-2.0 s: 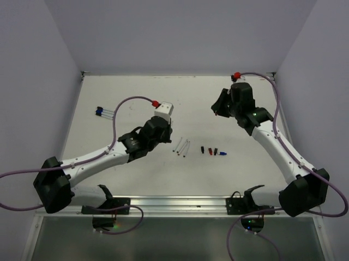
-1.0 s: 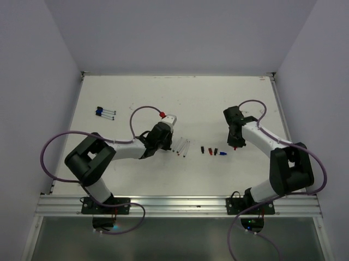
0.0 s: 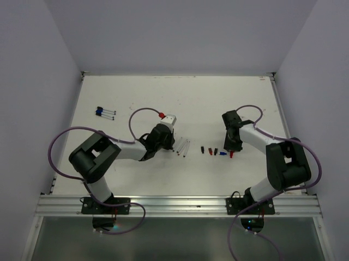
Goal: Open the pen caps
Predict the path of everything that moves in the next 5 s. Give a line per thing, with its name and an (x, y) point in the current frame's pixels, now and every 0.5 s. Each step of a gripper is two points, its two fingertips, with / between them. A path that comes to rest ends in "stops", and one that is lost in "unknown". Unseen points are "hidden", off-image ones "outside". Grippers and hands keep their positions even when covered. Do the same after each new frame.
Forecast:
robot's left gripper: (173, 141)/(174, 141) (172, 141)/(174, 142) (172, 141)/(174, 142) (166, 143)/(170, 144) (150, 124)/(163, 124) (108, 131)/(121, 121) (103, 132)/(112, 122) (101, 125)/(110, 115) (100, 126)/(109, 117) (100, 127)/(108, 118) (102, 125)/(105, 122)
robot's right gripper: (229, 150)/(234, 151) (227, 149)/(232, 150) (227, 149)/(231, 150) (223, 148)/(232, 149) (218, 128)/(235, 132) (208, 128)/(225, 132) (202, 130)/(219, 132) stops

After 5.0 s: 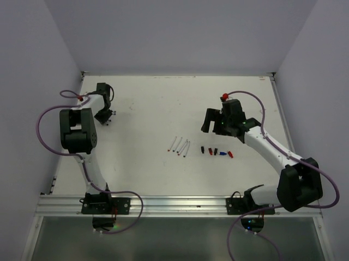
white pen body with black tip: (105, 117) (109, 119) (136, 124) (174, 130) (184, 134) (186, 134) (186, 134) (186, 134) (183, 135) (184, 136) hidden
robot's left gripper: (102, 124)/(104, 122) (102, 133)/(102, 133) (158, 118)/(158, 118) (179, 133)/(179, 133) (184, 137)/(184, 137) (185, 138)/(185, 138) (186, 139)/(186, 139) (182, 137)/(188, 139) (186, 141)/(186, 141) (188, 142)/(188, 142) (188, 138)/(188, 138)
robot's right gripper: (202, 129)/(219, 131) (202, 128)/(219, 130) (188, 130)/(203, 130) (182, 122)/(193, 123) (180, 123)/(188, 124) (183, 123)/(186, 124) (182, 123)/(184, 123) (181, 122)/(183, 123) (177, 123)/(178, 123) (177, 123)/(177, 122) (183, 119)/(185, 119)

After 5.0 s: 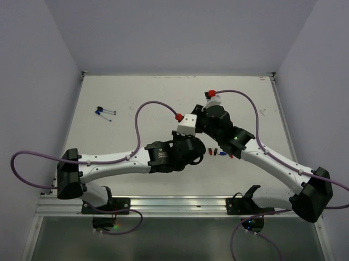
white pen body with black tip: hidden (182, 136) (183, 136) (182, 132) (185, 129) (191, 127) (191, 128) (191, 128) hidden (182, 131) (178, 132)
robot's left gripper: (188, 138)/(188, 138) (181, 141)/(181, 141) (184, 140)/(184, 140) (181, 137)/(181, 137) (185, 133)/(185, 133) (187, 139)/(191, 141) (189, 130)/(200, 137) (194, 132)/(194, 132) (188, 132)/(188, 132) (186, 136)/(186, 136) (185, 135)/(185, 135)
robot's right gripper: (183, 119)/(185, 119) (178, 123)/(179, 123) (182, 120)/(183, 120) (182, 117)/(183, 118) (184, 114)/(184, 114) (190, 109)/(191, 109) (188, 112)/(189, 112) (187, 112)/(188, 112) (187, 115)/(190, 116) (178, 116)/(178, 116) (182, 116)/(183, 115)

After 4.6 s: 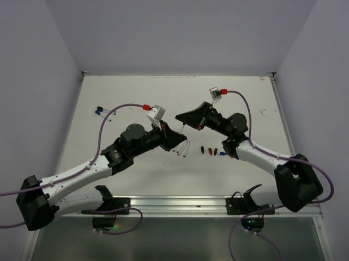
white pen body with black tip: (181, 131) (178, 132) (175, 133) (171, 134) (167, 136) (163, 138) (162, 140) (167, 141) stops
robot's left gripper: (185, 136)/(186, 136) (185, 135)/(185, 135) (180, 142)/(180, 142) (171, 135)/(172, 135) (158, 139)/(158, 139) (159, 141)/(159, 141) (162, 141)/(162, 141) (168, 142)/(168, 142) (168, 141)/(170, 142) (166, 141)/(170, 142) (149, 128)/(161, 127)
robot's right gripper: (177, 116)/(177, 116) (184, 115)/(184, 115) (211, 88)/(212, 89) (215, 91)/(217, 92) (229, 135)/(231, 135) (237, 149)/(239, 149) (236, 150)/(239, 151) (234, 152)/(240, 154) (233, 151)/(239, 153) (233, 149)/(240, 150) (227, 130)/(245, 134)

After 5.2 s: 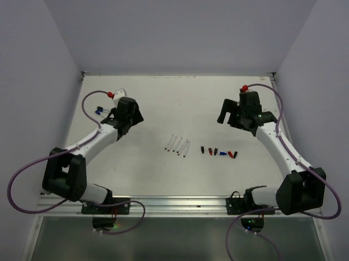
white pen body with blue tip: (105, 117) hidden hidden hidden (106, 114) (105, 114) (103, 116) (105, 121) (151, 121) (177, 128) (187, 134)
blue pen cap: (98, 113) hidden hidden hidden hidden hidden hidden hidden (172, 109) hidden hidden
robot's left gripper: (128, 120)/(139, 116) (106, 125)/(114, 118) (102, 126)/(110, 120) (104, 123)/(111, 117) (102, 119)/(108, 113) (102, 119)/(108, 113) (101, 119)/(105, 116) (102, 123)/(102, 123) (157, 110)/(157, 110) (183, 134)/(183, 134) (187, 137)/(187, 137)
robot's right gripper: (218, 120)/(236, 125) (206, 115)/(221, 119) (205, 113)/(220, 116) (206, 112)/(221, 116) (206, 112)/(221, 116) (205, 113)/(221, 116) (205, 113)/(221, 116) (205, 113)/(221, 116) (198, 119)/(212, 121) (185, 122)/(195, 122) (185, 123)/(192, 123)

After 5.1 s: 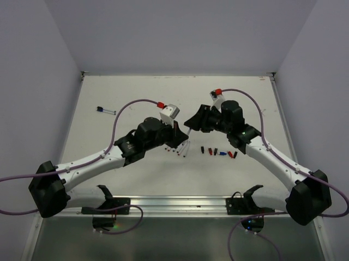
white pen body with blue tip: (187, 134) (189, 135) (189, 134) (186, 136) (185, 139) hidden (181, 135) (177, 132) hidden hidden (163, 138)
blue pen cap: hidden hidden hidden hidden hidden hidden (195, 119) hidden (238, 144) (243, 154) (243, 154)
robot's left gripper: (188, 136)/(188, 136) (181, 133)/(194, 139) (192, 136)/(192, 136) (190, 141)/(190, 141) (188, 134)/(188, 134) (187, 135)/(187, 135) (190, 143)/(190, 143) (165, 130)/(165, 130) (151, 137)/(151, 137) (157, 137)/(157, 137) (164, 138)/(164, 138)
robot's right gripper: (185, 123)/(190, 124) (186, 123)/(187, 123) (186, 122)/(187, 122) (181, 125)/(181, 125) (182, 119)/(182, 118) (186, 122)/(188, 123) (206, 110)/(208, 110) (221, 109)/(223, 110) (241, 146)/(244, 147) (243, 153)/(246, 155) (242, 153)/(244, 154)

